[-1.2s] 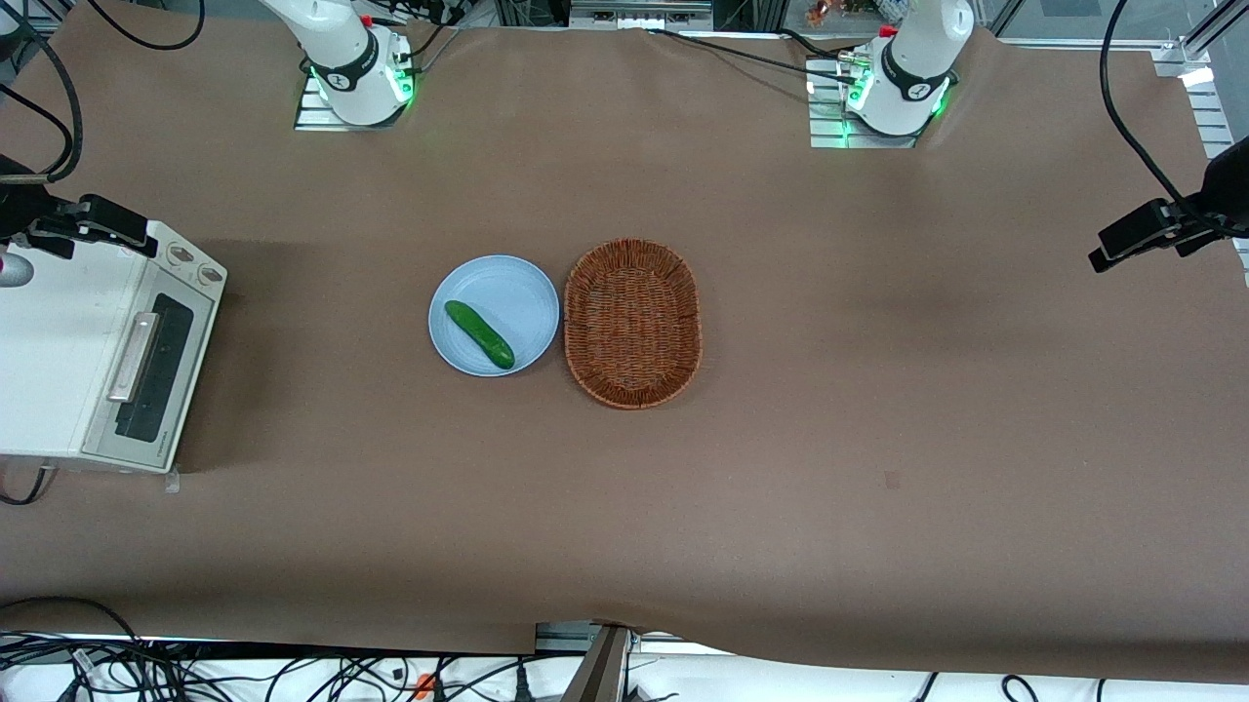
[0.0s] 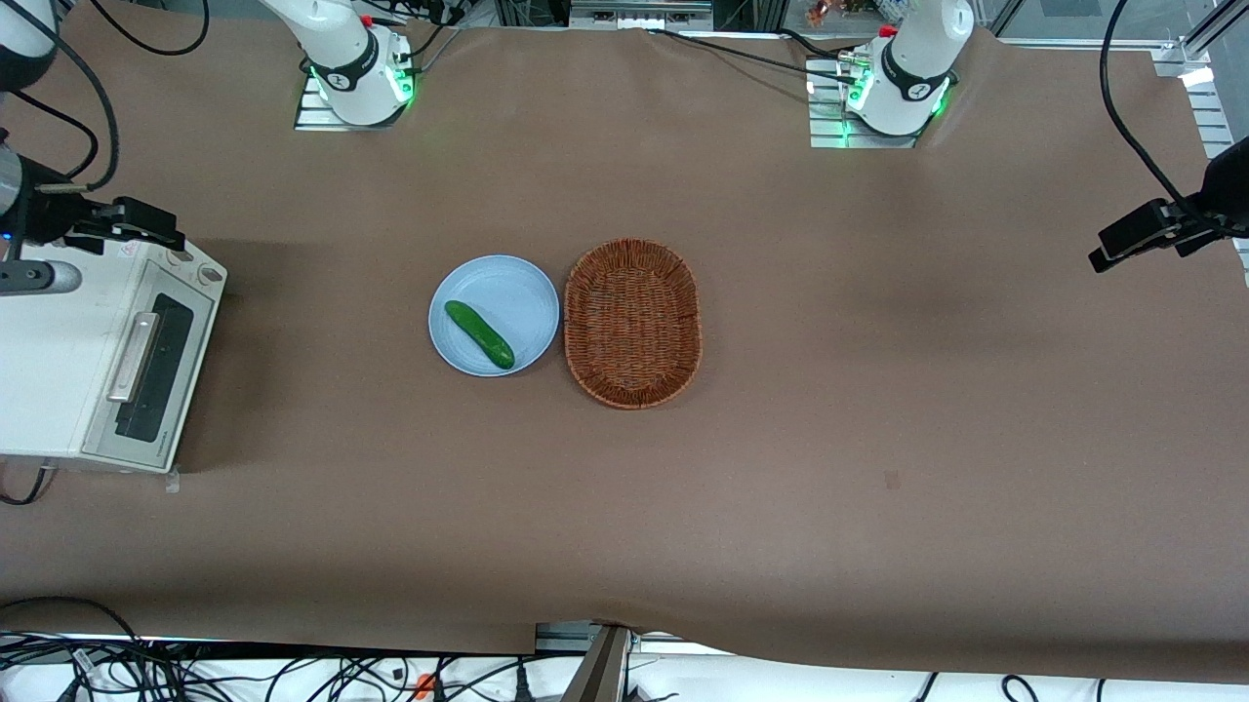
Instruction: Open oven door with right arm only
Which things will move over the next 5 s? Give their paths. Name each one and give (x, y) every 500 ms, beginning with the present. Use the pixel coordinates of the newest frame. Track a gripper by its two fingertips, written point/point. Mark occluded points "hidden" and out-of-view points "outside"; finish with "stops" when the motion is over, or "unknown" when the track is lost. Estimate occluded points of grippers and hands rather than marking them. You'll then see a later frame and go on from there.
gripper: (106, 249)/(179, 245) (161, 268)/(218, 264) (226, 283)/(230, 282) (224, 311)/(225, 311) (198, 325)/(198, 325) (159, 349)/(160, 348) (129, 363)/(129, 363) (132, 360)/(133, 360) (124, 356)/(125, 355) (120, 351)/(120, 351) (132, 352)/(132, 352)

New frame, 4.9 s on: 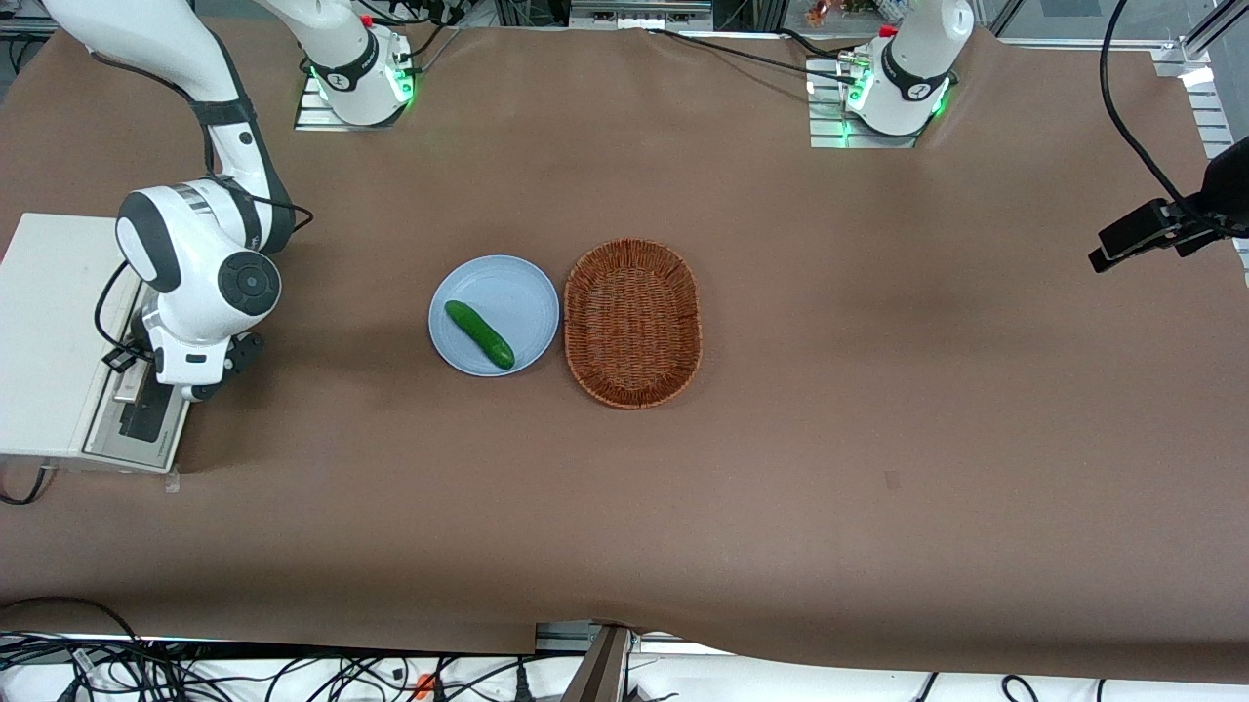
oven door with glass window: (156, 371) (164, 371) (173, 371) (183, 371) (194, 372) (210, 375) (225, 379) (233, 383) stops
gripper: (129, 352)/(129, 352) (147, 354)/(147, 354) (168, 358)/(169, 358) (190, 363)/(191, 363) (217, 369)/(217, 369) (253, 378)/(253, 378) (275, 381)/(275, 381) (289, 372)/(290, 372) (304, 360)/(305, 360) (309, 359)/(309, 359) (263, 363)/(287, 359)

